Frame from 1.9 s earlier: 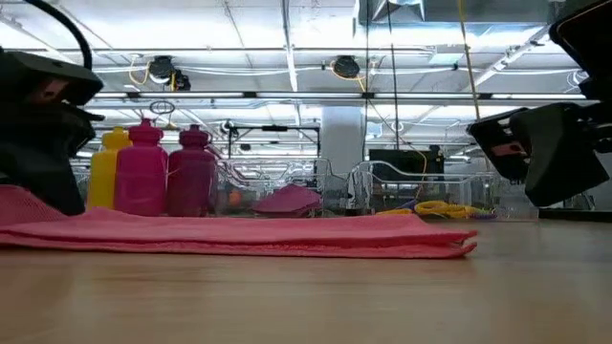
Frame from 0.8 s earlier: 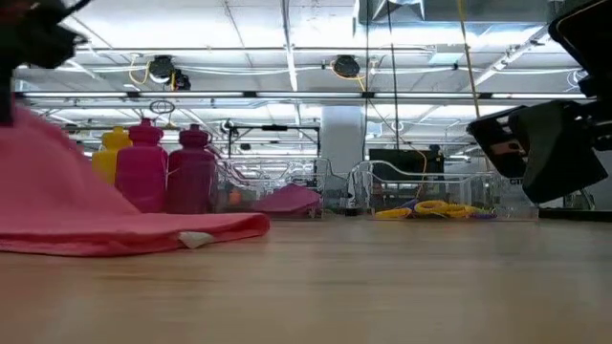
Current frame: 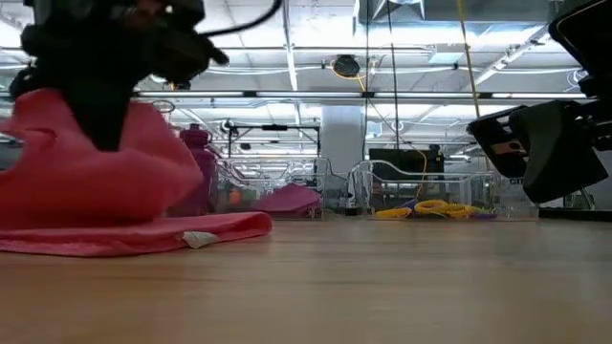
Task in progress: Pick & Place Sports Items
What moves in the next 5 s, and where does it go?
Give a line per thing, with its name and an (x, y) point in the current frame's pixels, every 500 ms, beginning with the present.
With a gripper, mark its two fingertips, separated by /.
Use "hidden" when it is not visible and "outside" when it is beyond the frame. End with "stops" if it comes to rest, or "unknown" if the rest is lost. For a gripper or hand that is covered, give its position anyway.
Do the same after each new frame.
pink towel: (103, 186) (104, 197) (110, 202) (115, 214) (126, 216) (136, 213) (126, 210) (134, 218) (138, 217) stops
left gripper: (107, 150)/(114, 147) (109, 173)/(115, 170) (125, 170)/(127, 168) (167, 162)/(159, 156) (198, 159)/(224, 137) (175, 165)/(196, 150) (146, 159)/(159, 157) (114, 169)/(121, 165) (110, 188)/(123, 184) (140, 191)/(151, 187) (172, 175)/(180, 170)

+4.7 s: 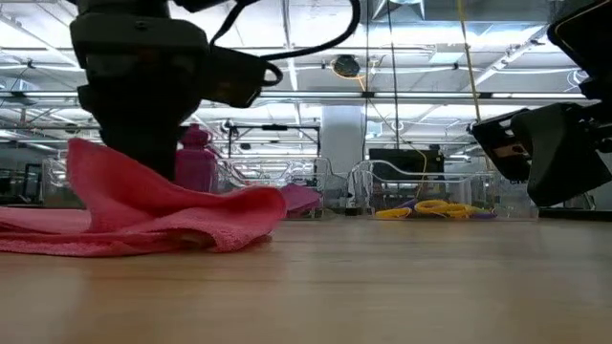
pink towel: (140, 215) (144, 221) (146, 225) (146, 225) (146, 225) (148, 222) (150, 220) (211, 193) (268, 163) (284, 129) (285, 148)
left gripper: (161, 188)/(168, 183) (179, 166)/(187, 161) (174, 149)/(184, 144) (135, 138)/(146, 134) (94, 216)/(117, 208) (101, 218)/(116, 212) (109, 220)/(116, 216) (181, 173)/(187, 169) (248, 126)/(254, 122) (269, 102)/(274, 98) (273, 121)/(277, 118)
right gripper: (537, 205)/(610, 207) (538, 206)/(610, 208) (539, 207)/(610, 209) (541, 209)/(610, 211) (542, 210)/(610, 212) (542, 210)/(610, 212) (542, 210)/(610, 212) (524, 204)/(610, 206) (494, 197)/(596, 199) (435, 191)/(512, 191) (378, 183)/(408, 186)

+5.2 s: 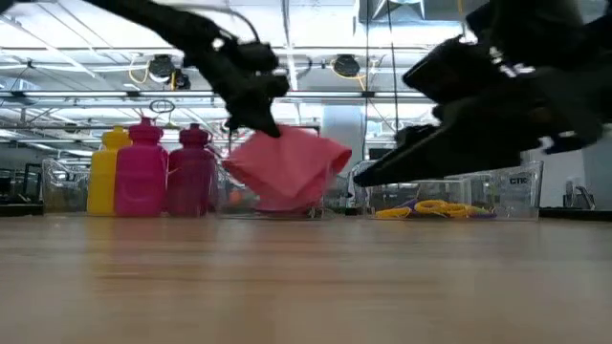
pink towel: (286, 168) (280, 183) (276, 193) stops
left gripper: (275, 137)/(279, 134) (272, 161)/(276, 158) (275, 157)/(269, 154) (255, 103)/(225, 100) (183, 37)/(136, 36) (164, 38)/(160, 51) (160, 52)/(175, 70) (164, 75)/(176, 92) (131, 62)/(144, 77) (98, 45)/(119, 63) (121, 73)/(134, 87)
right gripper: (354, 180)/(361, 184) (339, 172)/(345, 177) (330, 168)/(335, 173) (331, 167)/(335, 172) (330, 167)/(335, 172) (331, 120)/(329, 131) (409, 33)/(396, 51) (487, 23)/(464, 41) (525, 28)/(497, 47) (535, 60)/(507, 73) (534, 70)/(508, 82)

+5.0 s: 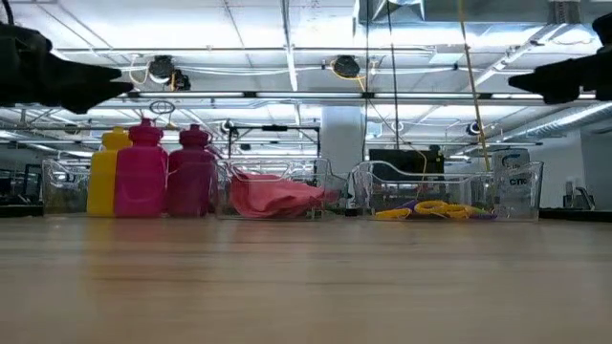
left gripper: (121, 73)/(134, 87) (125, 79)/(134, 90) (129, 85)/(134, 92) (133, 91)/(134, 95) stops
right gripper: (534, 70)/(508, 82) (523, 74)/(505, 84) (513, 79)/(502, 85) (503, 83)/(499, 87) stops

